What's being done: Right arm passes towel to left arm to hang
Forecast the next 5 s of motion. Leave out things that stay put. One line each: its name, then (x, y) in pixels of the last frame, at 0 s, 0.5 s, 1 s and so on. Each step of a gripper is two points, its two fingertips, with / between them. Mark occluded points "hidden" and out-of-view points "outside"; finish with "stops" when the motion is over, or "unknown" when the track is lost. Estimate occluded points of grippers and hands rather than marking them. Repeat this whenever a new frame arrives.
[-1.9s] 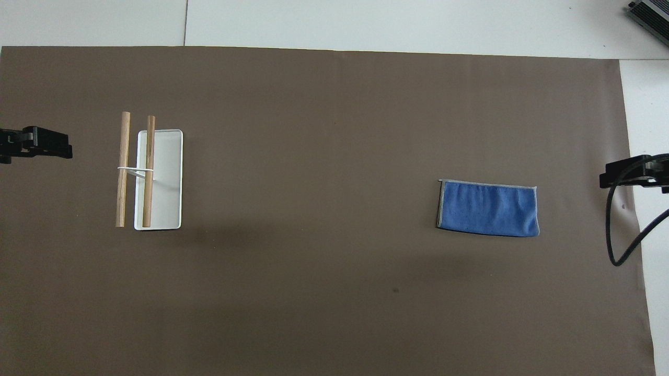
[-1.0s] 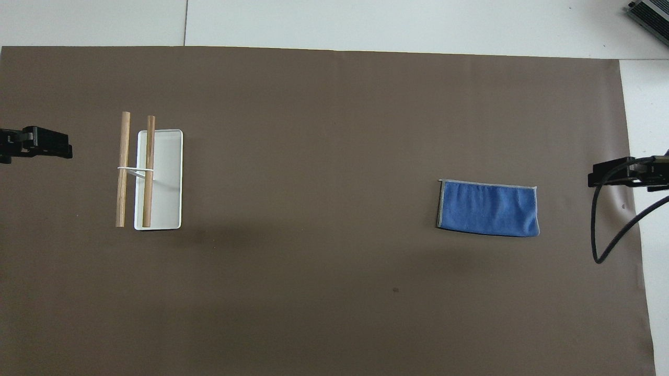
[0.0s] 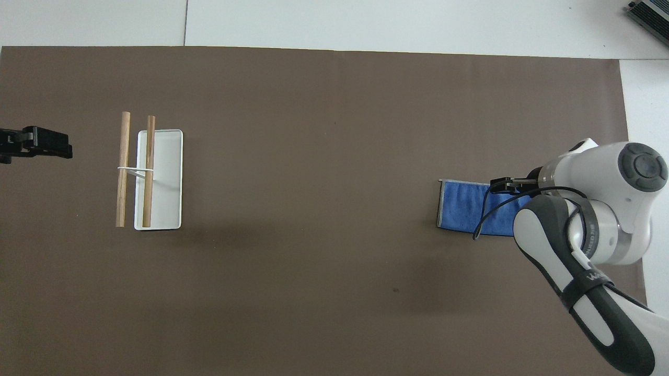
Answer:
blue towel: (488, 208) (488, 207) (488, 206) (481, 199) (458, 177) (414, 150) (356, 133) (303, 134) (283, 140) (267, 151) (260, 158)
robot's left gripper: (64, 150)/(6, 155) (64, 150)/(6, 155) (64, 150)/(6, 155) (64, 150)/(6, 155) (64, 150)/(6, 155) (64, 150)/(6, 155) (64, 150)/(6, 155) (66, 150)/(8, 155) (107, 140)/(61, 163) (184, 120)/(165, 166) (205, 116)/(202, 166)
robot's right gripper: (532, 192)/(494, 189) (517, 199)/(481, 196) (505, 201)/(485, 200) (495, 197)/(493, 197) (472, 169)/(471, 168) (428, 139)/(427, 138) (371, 123)/(370, 122) (319, 121)/(318, 119) (301, 121)/(301, 120) (283, 134)/(282, 133) (279, 137)/(279, 135)

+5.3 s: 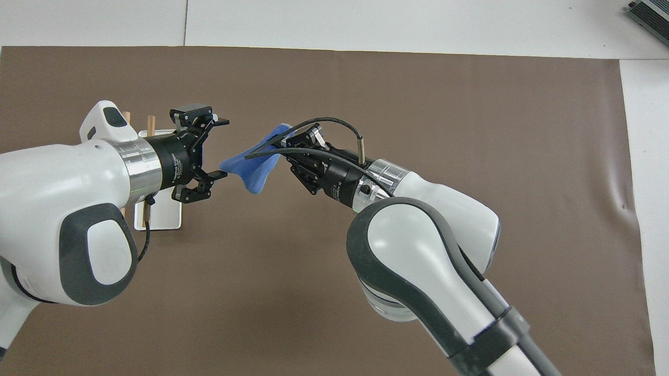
blue towel: (256, 161) (247, 164) (247, 162) (243, 157) (211, 163) (177, 149) (144, 148) (133, 150) (125, 152) (134, 155) (136, 156)
robot's left gripper: (222, 121)/(220, 169) (226, 120)/(227, 157) (227, 135)/(227, 139) (216, 133)/(216, 134) (188, 119)/(188, 120) (139, 105)/(139, 106) (107, 111)/(107, 112) (86, 119)/(86, 120) (69, 130)/(69, 131) (88, 156)/(88, 157) (95, 170)/(94, 171)
robot's right gripper: (272, 142)/(272, 140) (265, 147)/(265, 145) (265, 147)/(265, 145) (266, 147)/(265, 144) (298, 157)/(288, 128) (358, 152)/(336, 131) (396, 137)/(365, 129) (453, 141)/(419, 146) (491, 143)/(449, 146) (521, 154)/(473, 152) (547, 176)/(495, 168)

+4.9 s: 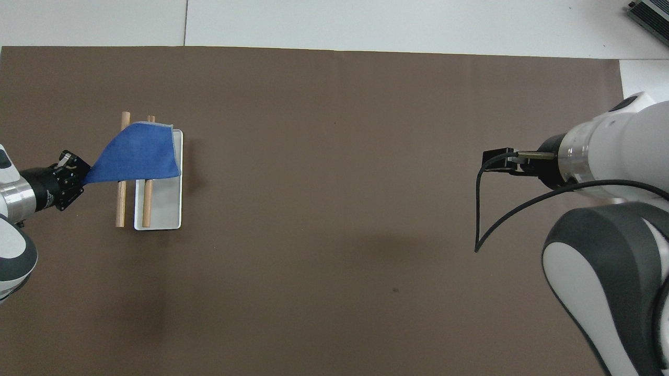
robot's left gripper: (94, 169)/(94, 170) (96, 161)/(90, 179) (79, 145)/(66, 170) (43, 121)/(19, 144) (71, 129)/(41, 148) (73, 137)/(35, 150) (61, 146)/(11, 151) (81, 151)/(22, 159) (84, 148)/(25, 156) (82, 148)/(22, 156) (77, 155)/(14, 162)
robot's right gripper: (537, 171)/(487, 164) (587, 181)/(531, 170) (620, 183)/(563, 172) (634, 182)/(576, 176) (641, 181)/(581, 176) (642, 181)/(582, 176) (641, 181)/(582, 176) (641, 181)/(581, 176) (641, 181)/(581, 176) (630, 185)/(573, 179) (632, 186)/(575, 181)

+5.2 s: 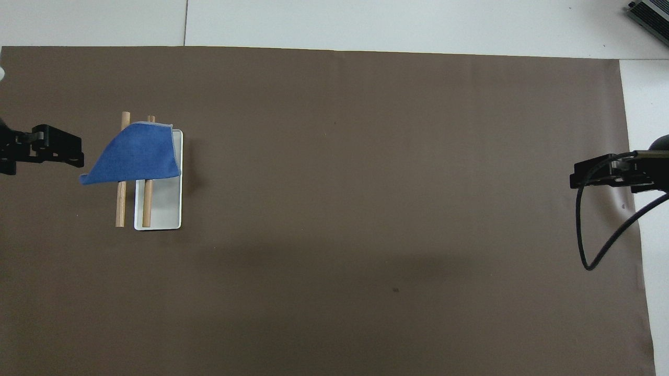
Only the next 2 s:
robot's left gripper: (74, 159)/(10, 166) (87, 173)/(26, 180) (92, 174)/(33, 181) (93, 170)/(35, 178) (85, 165)/(26, 174)

